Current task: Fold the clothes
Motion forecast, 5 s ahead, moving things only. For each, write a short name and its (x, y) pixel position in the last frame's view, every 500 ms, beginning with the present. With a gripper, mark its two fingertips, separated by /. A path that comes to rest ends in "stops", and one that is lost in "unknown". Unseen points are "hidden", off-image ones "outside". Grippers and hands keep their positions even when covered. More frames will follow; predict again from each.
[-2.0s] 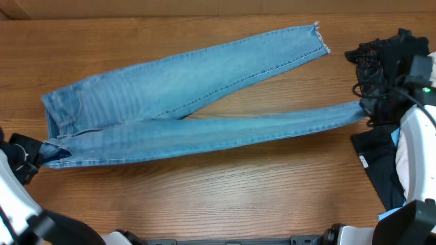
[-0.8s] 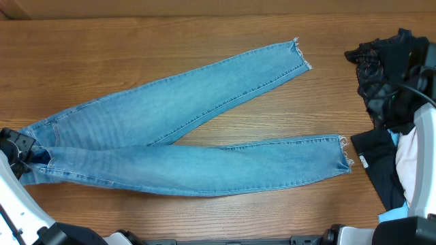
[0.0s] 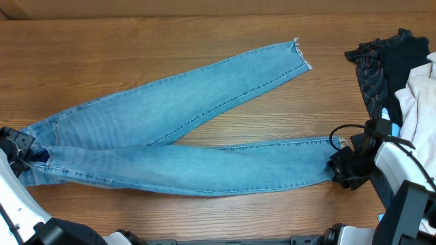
blue jeans: (183, 133) (183, 133) (183, 133) (183, 131) (185, 118) (180, 112) (173, 111) (168, 110) (163, 109) stops
robot's left gripper: (24, 160)/(24, 159) (24, 160)/(24, 159) (24, 160)/(24, 159) (24, 160)/(24, 159) (25, 163)/(25, 162) (24, 156)/(24, 155) (22, 148)/(23, 148) (27, 138)/(27, 137) (25, 129)/(25, 128) (23, 130)/(24, 129) (29, 131)/(29, 130)
robot's right gripper: (327, 170)/(334, 179) (324, 175)/(331, 186) (326, 175)/(334, 186) (332, 175)/(332, 175) (365, 113)/(365, 114) (354, 72)/(354, 72) (331, 55)/(331, 55) (323, 53)/(323, 53) (313, 51)/(313, 51) (308, 39)/(308, 39) (306, 37)/(306, 37)

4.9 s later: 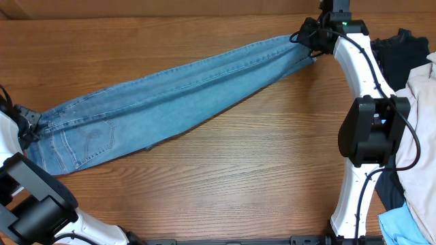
blue jeans: (162, 108) (163, 107) (164, 105) (164, 105) (163, 105) (167, 106) (173, 120) (174, 125) stops
robot's left gripper: (29, 132)/(30, 131) (23, 136)/(31, 121) (28, 143)/(45, 115) (20, 134)/(40, 104) (65, 150)/(85, 129) (66, 161)/(88, 138) (49, 155)/(73, 132) (48, 154)/(75, 131) (52, 154)/(78, 131) stops
robot's right gripper: (306, 37)/(306, 37) (303, 36)/(305, 37) (301, 25)/(309, 29) (308, 49)/(319, 55) (309, 50)/(323, 57) (308, 62)/(308, 62) (322, 121)/(322, 121) (321, 96)/(336, 101) (316, 93)/(330, 97) (323, 101)/(324, 101) (336, 91)/(336, 91)

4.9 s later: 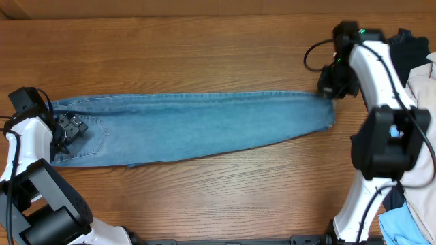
blue jeans: (176, 125) (180, 124) (182, 120) (178, 120) (178, 120) (178, 120) (178, 120) (178, 120) (178, 120) (179, 120) (180, 110)
robot's right gripper: (331, 98)/(332, 98) (344, 87)/(344, 87) (335, 72)/(336, 73) (328, 73)/(330, 74) (290, 88)/(300, 88) (221, 96)/(230, 79) (212, 99)/(217, 83) (211, 105)/(215, 90) (214, 107)/(216, 98) (216, 102)/(216, 102) (214, 69)/(214, 69)

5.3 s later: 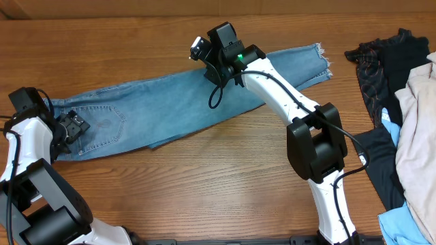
robot's right gripper: (214, 68)/(214, 68) (215, 70)/(228, 57) (282, 63)/(301, 61) (319, 62)/(337, 68) (319, 73)/(335, 70) (318, 68)/(333, 63) (315, 70)/(330, 65) (320, 73)/(323, 73) (329, 61)/(340, 60) (318, 75)/(328, 74) (316, 69)/(329, 66)

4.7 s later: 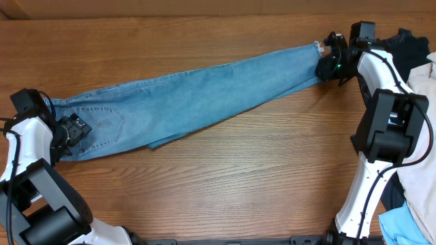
blue jeans: (176, 105) (176, 105) (180, 104) (181, 104) (180, 104) (180, 105) (177, 113) (176, 119) stops
robot's left gripper: (60, 156)/(85, 132) (60, 156)/(85, 132) (60, 156)/(85, 132) (60, 156)/(85, 132) (60, 156)/(85, 132) (60, 156)/(85, 132) (47, 144)/(71, 122) (32, 135)/(56, 115) (63, 116)/(84, 103) (63, 119)/(85, 103) (52, 118)/(68, 101)
robot's right gripper: (316, 73)/(328, 71) (316, 68)/(326, 66) (326, 73)/(326, 73) (334, 69)/(341, 69) (327, 68)/(343, 69) (328, 79)/(328, 79) (332, 109)/(332, 109) (337, 126)/(337, 126) (337, 126)/(337, 126) (337, 125)/(337, 125) (333, 123)/(333, 123)

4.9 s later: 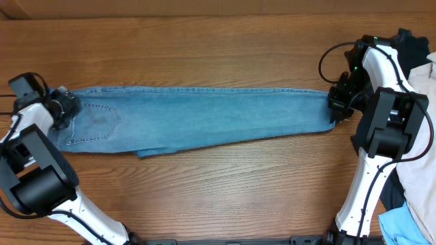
blue jeans: (172, 117) (187, 116) (203, 115) (205, 115) (202, 116) (191, 117) stops
robot's left gripper: (54, 117)/(71, 99) (29, 124)/(51, 101) (40, 130)/(61, 106) (44, 131)/(65, 106) (48, 128)/(68, 103) (48, 128)/(69, 103) (48, 128)/(69, 103) (57, 122)/(78, 97) (85, 123)/(109, 105) (96, 129)/(109, 119) (102, 125)/(102, 125)
robot's right gripper: (333, 123)/(334, 123) (333, 119)/(333, 119) (352, 104)/(352, 104) (361, 82)/(361, 82) (248, 89)/(250, 89) (213, 119)/(214, 118) (198, 129)/(220, 118) (198, 128)/(219, 118) (198, 128)/(219, 118) (198, 128)/(219, 118) (202, 128)/(221, 119)

